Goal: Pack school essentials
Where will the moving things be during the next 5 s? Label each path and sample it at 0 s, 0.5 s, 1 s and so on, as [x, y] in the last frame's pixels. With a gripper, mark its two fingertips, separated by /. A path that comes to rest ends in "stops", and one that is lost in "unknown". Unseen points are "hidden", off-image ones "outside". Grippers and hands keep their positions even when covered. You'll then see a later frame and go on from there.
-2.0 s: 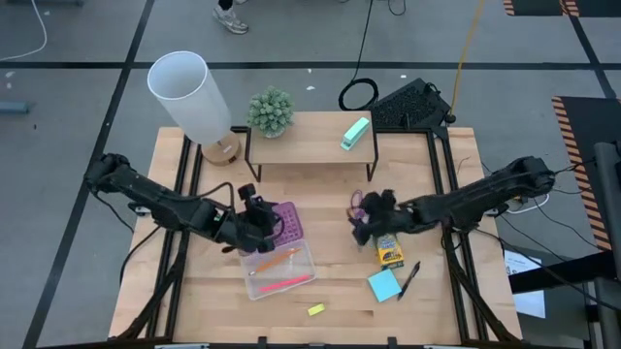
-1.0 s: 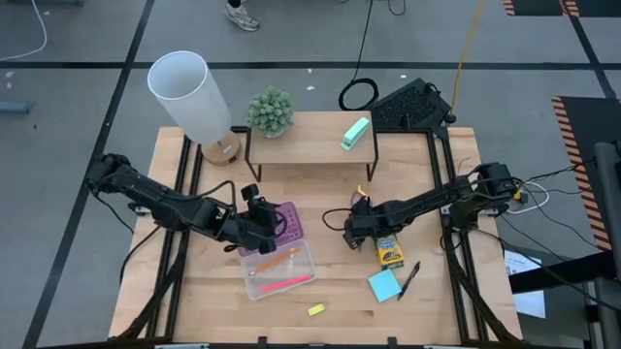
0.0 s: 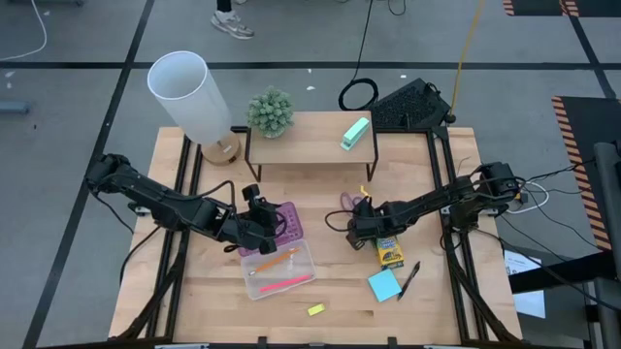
purple-handled scissors: [357, 219] [355, 220] [349, 221] [337, 226] [322, 232] [296, 243] [275, 261] [274, 267] stops
robot's left gripper: [282, 206]/[286, 218] [282, 206]/[286, 218] [282, 206]/[286, 218] [273, 206]/[277, 218] [262, 205]/[267, 217] [255, 198]/[261, 210] [254, 200]/[260, 213] stops
robot's right gripper: [360, 227]/[365, 223] [359, 227]/[362, 224] [356, 227]/[358, 224] [346, 230]/[348, 227] [329, 237]/[329, 233] [304, 249]/[304, 245] [278, 270]/[278, 266] [286, 269]/[286, 264] [287, 273]/[286, 263] [296, 270]/[294, 256] [334, 251]/[336, 237]

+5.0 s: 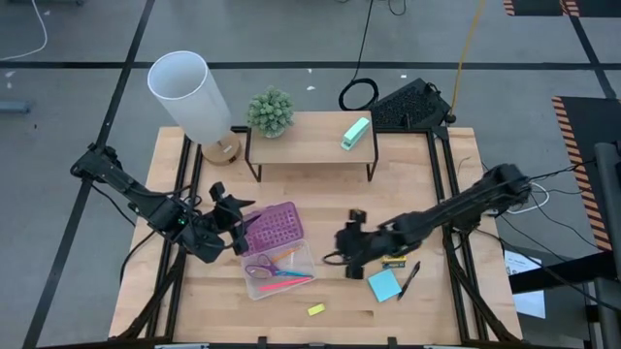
black pen: [408, 281] [408, 281] [408, 281] [408, 281] [408, 281] [408, 281] [408, 281] [407, 281] [404, 279] [401, 277] [391, 254]
robot's left gripper: [257, 202]/[262, 215] [277, 213]/[280, 227] [304, 223]/[305, 236] [306, 224]/[306, 237] [312, 224]/[312, 237] [314, 220]/[315, 233] [315, 220]/[315, 233] [315, 220]/[315, 233] [315, 220]/[315, 233] [316, 221]/[317, 233] [324, 219]/[325, 232]
robot's right gripper: [334, 251]/[336, 237] [367, 254]/[368, 241] [375, 257]/[375, 245] [403, 265]/[403, 253] [419, 279]/[416, 267] [414, 288]/[408, 275] [412, 284]/[409, 279] [412, 284]/[412, 283] [412, 287]/[411, 285] [398, 280]/[397, 278] [370, 246]/[370, 244]

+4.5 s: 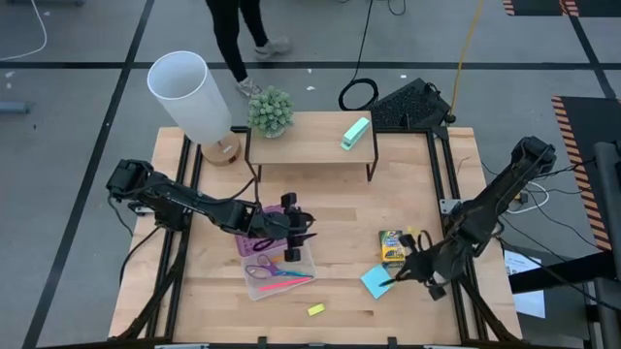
black pen: [401, 277] [391, 254] [382, 230] [377, 202] [373, 182] [369, 178] [369, 179] [368, 181] [341, 207] [308, 239] [287, 259]
robot's left gripper: [316, 221]/[317, 233] [324, 219]/[325, 232] [332, 223]/[332, 238] [336, 199]/[339, 225] [347, 187]/[357, 210] [359, 178]/[372, 198] [364, 181]/[369, 190] [364, 186]/[366, 189] [341, 185]/[343, 188] [299, 224]/[300, 226] [271, 269]/[272, 272]
robot's right gripper: [398, 280]/[397, 278] [370, 246]/[370, 244] [372, 225]/[372, 222] [375, 201]/[375, 199] [369, 183]/[370, 181] [366, 181]/[367, 179] [365, 182]/[365, 181] [364, 184]/[365, 180] [355, 197]/[360, 181] [351, 206]/[356, 189] [351, 208]/[355, 192]

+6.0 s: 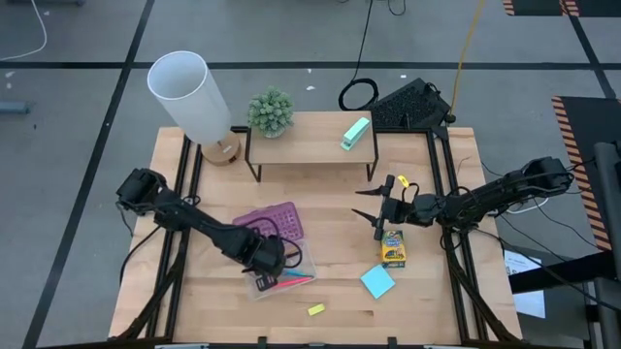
black pen: [279, 260] [279, 260] [278, 266] [280, 269] [280, 267] [279, 267] [278, 268] [282, 273] [286, 279] stops
robot's left gripper: [267, 261]/[269, 265] [270, 260]/[271, 265] [266, 266]/[266, 266] [274, 272]/[274, 272] [286, 264]/[286, 264] [289, 272]/[289, 273] [288, 257]/[288, 258] [287, 262]/[287, 263] [288, 277]/[288, 278] [293, 257]/[293, 258] [302, 249]/[302, 249]
robot's right gripper: [351, 208]/[355, 192] [351, 208]/[355, 192] [351, 208]/[355, 192] [351, 208]/[355, 192] [351, 208]/[355, 192] [351, 208]/[355, 193] [351, 208]/[355, 193] [351, 208]/[355, 193] [351, 208]/[355, 192] [351, 208]/[355, 193] [356, 233]/[358, 219]

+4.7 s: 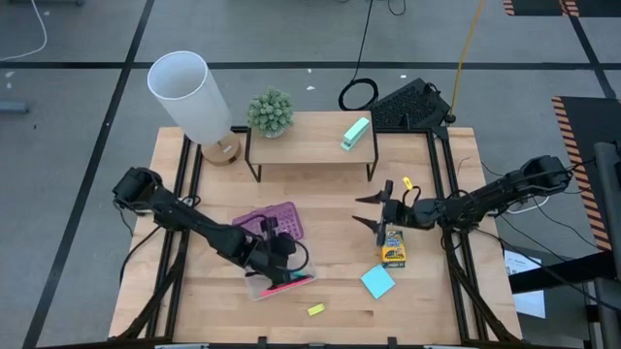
yellow eraser: [316, 309] [316, 309] [316, 309] [316, 309] [316, 309] [316, 309] [316, 309] [314, 304] [310, 295] [298, 257] [291, 247]
robot's left gripper: [294, 248]/[294, 249] [305, 258]/[305, 258] [299, 282]/[299, 283] [295, 285]/[295, 285] [298, 284]/[298, 284] [298, 283]/[298, 284] [298, 283]/[298, 284] [298, 283]/[298, 283] [296, 269]/[296, 270] [283, 222]/[283, 223] [283, 210]/[283, 211]
robot's right gripper: [352, 215]/[355, 200] [360, 248]/[360, 234] [344, 285]/[342, 269] [325, 318]/[320, 302] [321, 320]/[316, 301] [319, 314]/[316, 302] [319, 311]/[317, 305] [319, 312]/[317, 307] [313, 303]/[311, 297] [297, 255]/[296, 249] [291, 249]/[291, 244]

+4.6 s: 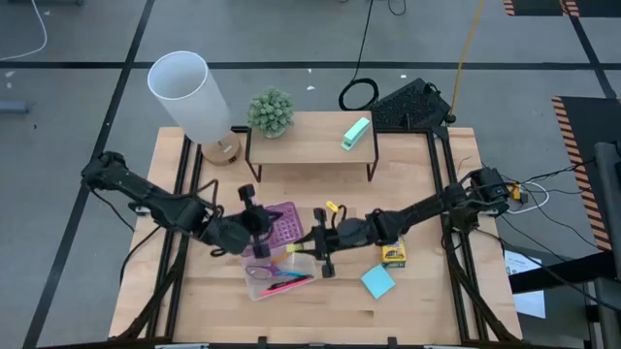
yellow eraser: [295, 247] [290, 247] [291, 254] [295, 258] stops
robot's left gripper: [284, 214]/[284, 215] [281, 211]/[281, 212] [280, 226]/[280, 226] [280, 226]/[280, 227] [280, 226]/[280, 227] [280, 226]/[280, 227] [282, 227]/[282, 227] [294, 231]/[294, 232] [333, 248]/[333, 249] [362, 272]/[362, 273] [378, 273]/[378, 273]
robot's right gripper: [295, 250]/[294, 244] [291, 250]/[290, 244] [291, 256]/[291, 250] [294, 260]/[294, 254] [296, 262]/[294, 251] [302, 264]/[300, 253] [327, 270]/[325, 258] [366, 282]/[364, 269] [398, 296]/[395, 283] [405, 305]/[401, 292] [404, 304]/[400, 291]

